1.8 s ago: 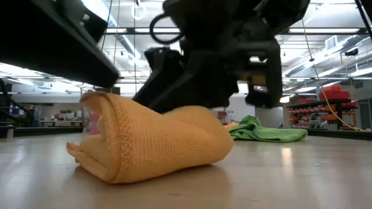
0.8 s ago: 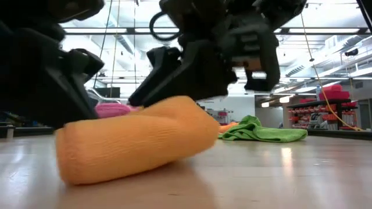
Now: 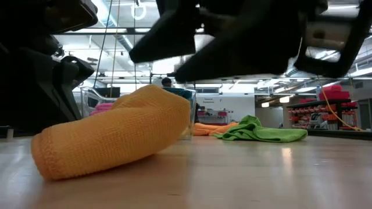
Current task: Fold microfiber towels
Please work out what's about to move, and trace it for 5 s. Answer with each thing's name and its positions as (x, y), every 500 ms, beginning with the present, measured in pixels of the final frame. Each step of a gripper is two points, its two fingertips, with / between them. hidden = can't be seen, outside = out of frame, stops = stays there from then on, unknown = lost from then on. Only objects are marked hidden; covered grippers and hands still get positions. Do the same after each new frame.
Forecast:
folded orange towel: (113, 134) (115, 133) (116, 133) (117, 131) (135, 99) (160, 61) (169, 81) (176, 88) (181, 90) stops
clear plastic bin of folded towels: (138, 114) (138, 114) (138, 114) (138, 114) (138, 114) (138, 114) (138, 114) (141, 114) (151, 114) (154, 114) (155, 114)
robot's left gripper: (84, 151)/(83, 152) (86, 152)/(85, 153) (90, 150)/(88, 151) (95, 137)/(91, 139) (107, 59)/(96, 58) (108, 28)/(98, 28) (103, 34)/(96, 35) (100, 40)/(93, 42) (96, 42)/(88, 43) (93, 41)/(85, 43) (84, 39)/(75, 40)
robot's right gripper: (181, 72)/(136, 56) (176, 140)/(128, 88) (158, 147)/(124, 107) (143, 126)/(135, 117) (165, 94)/(161, 89) (172, 58)/(171, 59) (175, 82)/(176, 85) (187, 93)/(188, 96) (188, 91)/(197, 99) (193, 92)/(202, 98) (192, 85)/(201, 91)

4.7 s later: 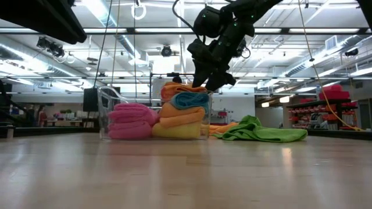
green towel: (260, 131) (260, 131) (260, 131) (260, 131) (260, 131) (260, 131) (255, 112) (251, 71) (273, 99) (258, 90) (243, 85)
robot's left gripper: (86, 40)/(78, 41) (84, 39)/(76, 40) (84, 39)/(76, 40) (84, 39)/(77, 39) (85, 36)/(79, 36) (84, 36)/(79, 36) (126, 24)/(123, 23) outside (200, 8)/outside (200, 37)/(210, 26) (172, 68)/(176, 65)
robot's right gripper: (193, 92)/(202, 98) (196, 86)/(205, 92) (190, 67)/(197, 74) (225, 89)/(226, 88) (244, 120)/(245, 117) (245, 122)/(245, 122) (241, 74)/(241, 74) outside (236, 1)/(236, 2) outside outside

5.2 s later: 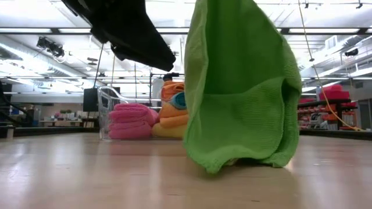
green towel: (240, 84) (235, 84) (227, 81) (226, 83) (215, 86) (207, 87) stops
robot's left gripper: (171, 69)/(173, 62) (174, 74)/(172, 60) (195, 85)/(205, 77) (201, 107)/(219, 104) (158, 129)/(171, 134) (129, 146)/(135, 152) (107, 101)/(109, 107) (107, 108)/(108, 108) (127, 132)/(128, 132) (142, 150)/(149, 149) (151, 149)/(151, 149)

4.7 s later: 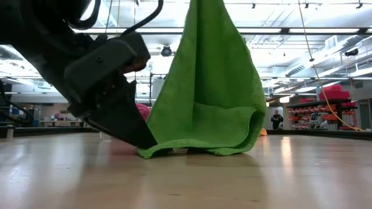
green towel: (207, 87) (203, 90) (203, 49) (196, 70) (188, 92) (188, 117) (188, 134) (186, 144) (186, 147) stops
robot's left gripper: (149, 151)/(153, 151) (139, 115)/(139, 115) outside outside outside (122, 41)/(121, 40) (133, 80)/(133, 80) (131, 89)/(131, 89) (126, 89)/(126, 89) (121, 79)/(110, 77) (78, 81)/(36, 85)
robot's right gripper: outside outside outside outside outside (269, 55)/(268, 56) (250, 91)/(248, 92) (271, 82)/(260, 91) (283, 59)/(261, 73) (311, 69)/(289, 82) (288, 69)/(276, 80)

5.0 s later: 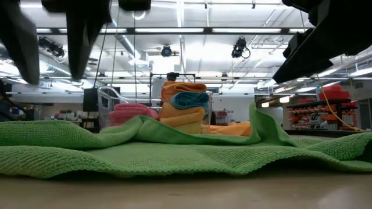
green towel: (186, 148) (186, 149) (163, 149) (104, 152) (60, 151) (92, 119) (142, 119) (259, 96) (256, 78) (270, 38) (251, 76)
robot's left gripper: (78, 81)/(36, 85) (82, 132)/(55, 136) (69, 138)/(65, 139) outside outside outside (198, 73)/(197, 73) outside outside outside outside
robot's right gripper: (288, 69)/(276, 80) (298, 66)/(283, 79) (298, 67)/(284, 79) (307, 78)/(292, 89) (303, 69)/(288, 82) (312, 34)/(291, 53) (338, 18)/(314, 38) outside/(354, 62) (318, 58)/(308, 63) (303, 18)/(300, 26) (331, 11)/(321, 24)

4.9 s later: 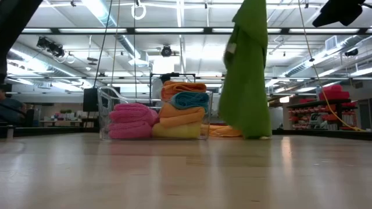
green towel: (247, 73) (267, 92) (273, 107) (291, 145) (291, 145) (291, 145) (293, 144) (308, 142) (315, 145) (301, 148) (270, 151)
robot's left gripper: outside (244, 25)/(243, 23) (253, 38)/(248, 34) (204, 103)/(181, 104) (186, 116)/(172, 117) (177, 116)/(164, 117) (177, 116)/(164, 117) (198, 107)/(187, 108) (249, 104)/(239, 109) (227, 159)/(223, 168) (148, 167)/(140, 170)
robot's right gripper: (322, 14)/(315, 25) (339, 6)/(327, 21) (312, 34)/(306, 44) (281, 81)/(279, 84) (264, 122)/(266, 122) (250, 127)/(253, 127) (267, 115)/(267, 115) (337, 99)/(337, 99) outside (315, 89)/(311, 96) (324, 140)/(320, 140)

